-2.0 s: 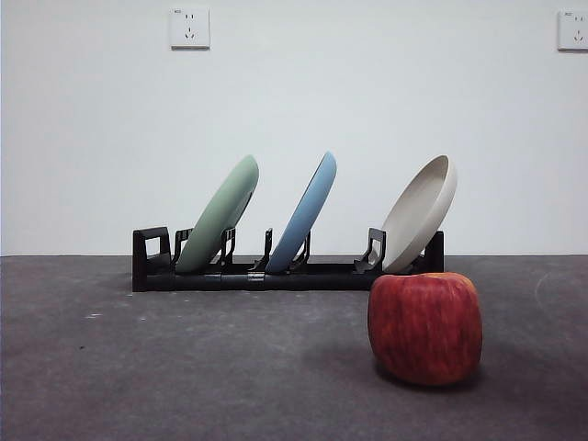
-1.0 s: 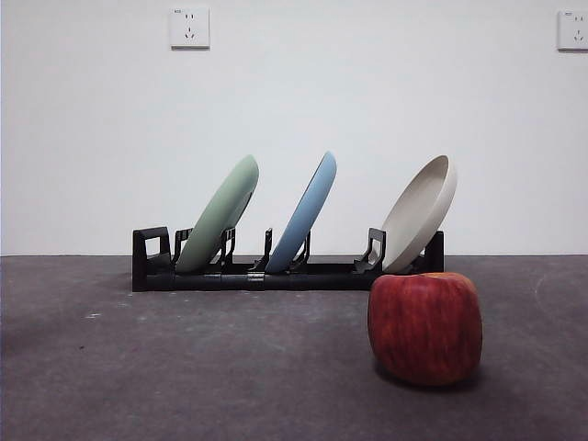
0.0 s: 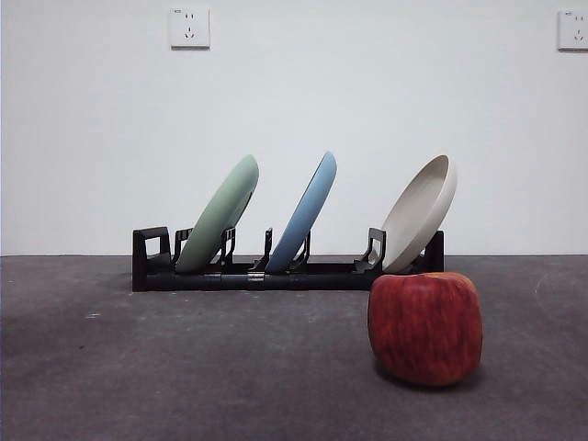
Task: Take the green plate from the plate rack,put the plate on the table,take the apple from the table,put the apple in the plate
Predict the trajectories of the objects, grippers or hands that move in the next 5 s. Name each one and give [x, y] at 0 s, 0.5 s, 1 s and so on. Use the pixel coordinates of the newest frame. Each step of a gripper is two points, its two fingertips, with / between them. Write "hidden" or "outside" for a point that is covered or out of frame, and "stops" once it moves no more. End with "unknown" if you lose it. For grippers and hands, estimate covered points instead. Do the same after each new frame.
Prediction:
green plate: [218, 214] [218, 214] [218, 214] [218, 213] [220, 193] [203, 130] [168, 90] [225, 293] [219, 333] stops
left gripper: outside [86, 21]/[118, 3] [212, 145]/[265, 139] [225, 189]/[263, 191] [241, 168]/[249, 172] [224, 98]/[231, 104] [192, 50]/[199, 58] [232, 300]/[241, 317] [237, 349]/[248, 377] [268, 191]/[283, 203] outside
right gripper: outside outside outside outside outside outside outside outside [469, 133]/[540, 183] [403, 260]/[483, 274] [381, 336]/[477, 315]

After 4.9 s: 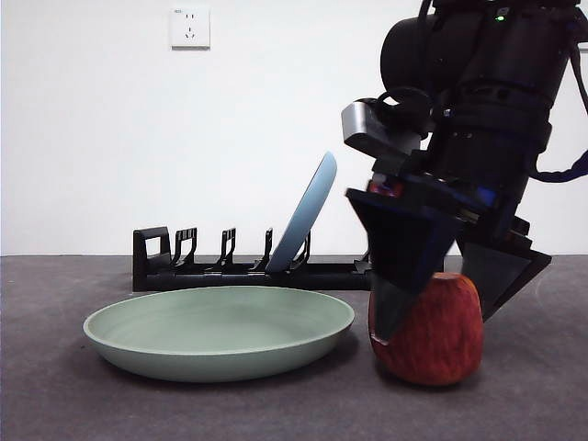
red apple: [425, 328] [371, 264] [258, 240] [227, 297] stops
right gripper: [379, 342]/[478, 321] [334, 276]/[415, 263] [221, 251]/[296, 245] [206, 272]/[286, 259] [245, 150]/[333, 165] outside outside outside outside outside outside

